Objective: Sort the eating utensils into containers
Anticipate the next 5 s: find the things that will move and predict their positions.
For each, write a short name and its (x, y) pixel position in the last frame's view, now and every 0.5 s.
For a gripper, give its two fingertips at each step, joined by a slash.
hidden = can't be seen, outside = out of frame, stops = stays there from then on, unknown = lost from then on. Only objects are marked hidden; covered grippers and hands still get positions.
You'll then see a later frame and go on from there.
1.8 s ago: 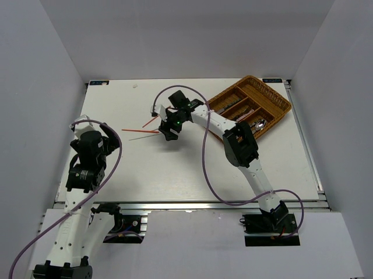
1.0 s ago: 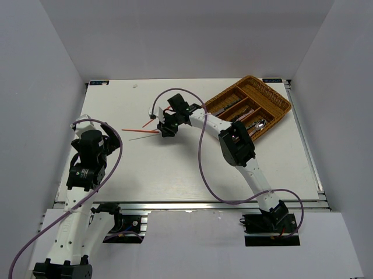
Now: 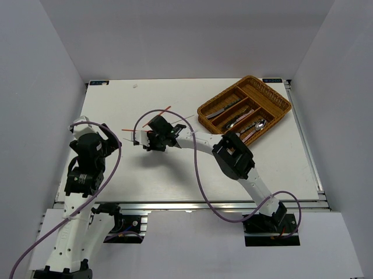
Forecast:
white chopstick: (145, 145) (148, 153) (159, 162) (164, 162) (165, 160) (165, 160) (197, 117) hidden hidden (258, 99) (258, 99)
robot's right gripper: (154, 150)/(154, 148) (157, 154)/(157, 154) (168, 163)/(168, 163) (172, 163)/(172, 163) (173, 165)/(174, 162) (172, 163)/(172, 163) (196, 122)/(196, 122) (250, 92)/(250, 92) (273, 97)/(273, 97) (267, 107)/(274, 101) (202, 85)/(215, 71)

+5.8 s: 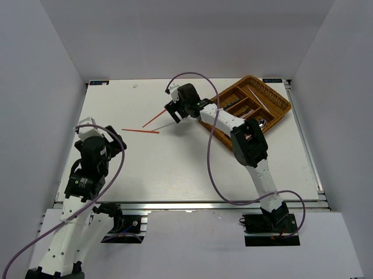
orange chopstick: (140, 131) (140, 131) (140, 131) (140, 131) (140, 131) (140, 133) (142, 143) (150, 149) (164, 142) (177, 133) (222, 104)
robot's left gripper: (100, 145)/(120, 136) (120, 127)/(133, 113) (135, 129)/(142, 118) (138, 138)/(143, 128) (138, 138)/(142, 129) (138, 136)/(140, 132) (137, 142)/(137, 142) (150, 147)/(150, 147) (164, 148)/(164, 148) (167, 147)/(171, 144) (125, 131)/(145, 124)
robot's right gripper: (174, 117)/(185, 106) (196, 121)/(214, 116) (210, 147)/(227, 142) (209, 152)/(225, 146) (207, 153)/(223, 146) (208, 154)/(224, 147) (204, 156)/(219, 149) (188, 163)/(197, 159) (168, 160)/(175, 157) (169, 157)/(169, 157) (226, 110)/(226, 110)

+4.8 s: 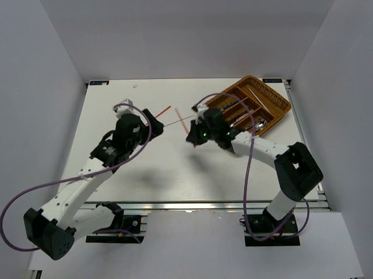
orange chopstick: (185, 127) (243, 91) hidden hidden hidden (268, 96) stops
robot's left gripper: (145, 133)/(162, 125) (120, 148)/(140, 144) (121, 146)/(142, 143) (122, 146)/(143, 143) (123, 147)/(143, 144) (137, 131)/(158, 129) (152, 95)/(168, 99) (163, 103)/(173, 107) (164, 105)/(169, 108) (166, 109)/(166, 109) (152, 110)/(152, 110)
robot's right gripper: (188, 139)/(188, 138) (258, 102)/(258, 102) (263, 103)/(263, 102) (270, 95)/(270, 95) (270, 101)/(285, 92) (244, 73)/(264, 69) (224, 146)/(237, 143) (227, 155)/(238, 148) stops

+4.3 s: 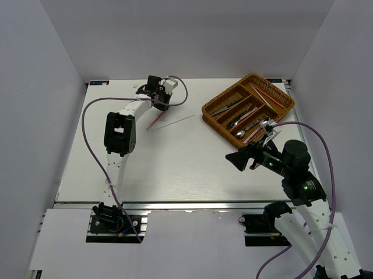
orange chopstick: (159, 117) (151, 120) (149, 114) (166, 130) (174, 130) (207, 90) hidden hidden hidden hidden (266, 99)
robot's left gripper: (167, 109)/(167, 109) (158, 110)/(158, 110) (147, 93)/(147, 93) (166, 116)/(166, 116) (167, 112)/(168, 112) (135, 123)/(154, 119) (131, 148)/(151, 147) (131, 148)/(151, 147) (133, 144)/(153, 144) (158, 113)/(173, 122) (160, 113)/(168, 120)
robot's right gripper: (226, 155)/(238, 149) (226, 154)/(238, 148) (215, 150)/(225, 147) (173, 132)/(184, 127) (167, 130)/(168, 130) (224, 86)/(224, 86) (262, 89)/(262, 88) (264, 95)/(271, 87) (256, 80)/(271, 71) (218, 125)/(232, 122) (220, 158)/(230, 150)

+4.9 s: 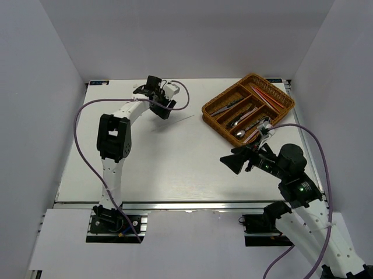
white chopstick: (173, 123) (173, 123) (172, 121) (175, 133) (182, 131) (189, 129) (208, 98) hidden hidden hidden (267, 96)
robot's left gripper: (160, 110)/(168, 117) (163, 121)/(168, 125) (166, 126)/(166, 126) (169, 140)/(169, 140) (179, 141)/(179, 141) (188, 137)/(188, 137) (168, 129)/(183, 130) (144, 150)/(162, 154) (146, 150)/(164, 155) (146, 150)/(164, 155) (122, 141)/(143, 138)
robot's right gripper: (220, 157)/(230, 150) (217, 159)/(227, 152) (216, 158)/(226, 151) (213, 158)/(221, 154) (202, 138)/(210, 142) (184, 123)/(192, 126) (200, 99)/(200, 99) (248, 89)/(248, 89) (260, 85)/(260, 85) (256, 92)/(267, 79) (265, 67)/(288, 63)

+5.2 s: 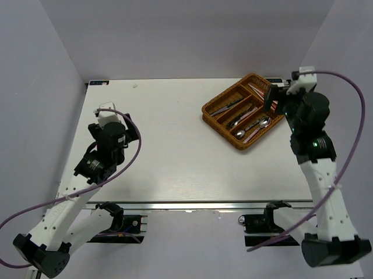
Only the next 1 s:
robot's left gripper: (108, 131)/(129, 125) (88, 131)/(109, 120) (83, 135)/(105, 124)
robot's right gripper: (266, 92)/(289, 91) (266, 129)/(288, 129) (262, 138)/(283, 138)

